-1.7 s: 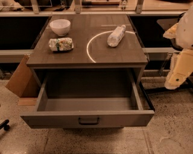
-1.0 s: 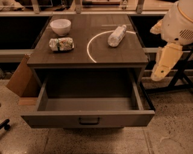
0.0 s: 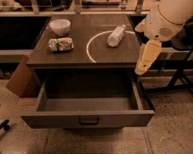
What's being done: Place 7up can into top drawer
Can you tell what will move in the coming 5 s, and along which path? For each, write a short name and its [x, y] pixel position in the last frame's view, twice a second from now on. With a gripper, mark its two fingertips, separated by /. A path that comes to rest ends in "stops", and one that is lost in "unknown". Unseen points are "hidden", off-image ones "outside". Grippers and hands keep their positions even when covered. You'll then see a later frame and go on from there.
robot gripper: [138, 72]/[136, 29] [126, 68]/[124, 29] [112, 65]/[111, 30] [108, 61]/[107, 29] [101, 54]/[102, 24] [87, 51]/[90, 23] [80, 50]/[83, 23] [75, 51]/[77, 23] [68, 52]/[70, 25] [62, 55]/[65, 28] [60, 55]/[61, 35]

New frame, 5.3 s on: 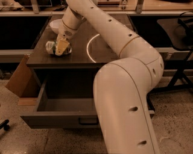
green and silver 7up can: [58, 48] [56, 48] [56, 50] [56, 52] [57, 57] [59, 62] [61, 77] [63, 86] [66, 89] [69, 90] [71, 92]
robot gripper: [58, 54]/[59, 41] [57, 54]/[57, 43] [57, 56]/[56, 45] [57, 60]/[56, 47] [58, 64]/[57, 51] [59, 69]/[58, 56] [61, 85]/[61, 71] [63, 93]/[62, 80] [65, 96]/[65, 83] [69, 97]/[69, 85] [70, 99]/[71, 87]

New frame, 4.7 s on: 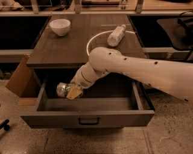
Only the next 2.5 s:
green and silver 7up can: [70, 91] [72, 93] [72, 93] [72, 92] [72, 92] [77, 100]
robot gripper: [69, 97]/[70, 85] [71, 99]/[72, 87] [72, 100]/[72, 88] [71, 99]/[72, 87] [71, 98]/[72, 87] [73, 105]/[80, 78]

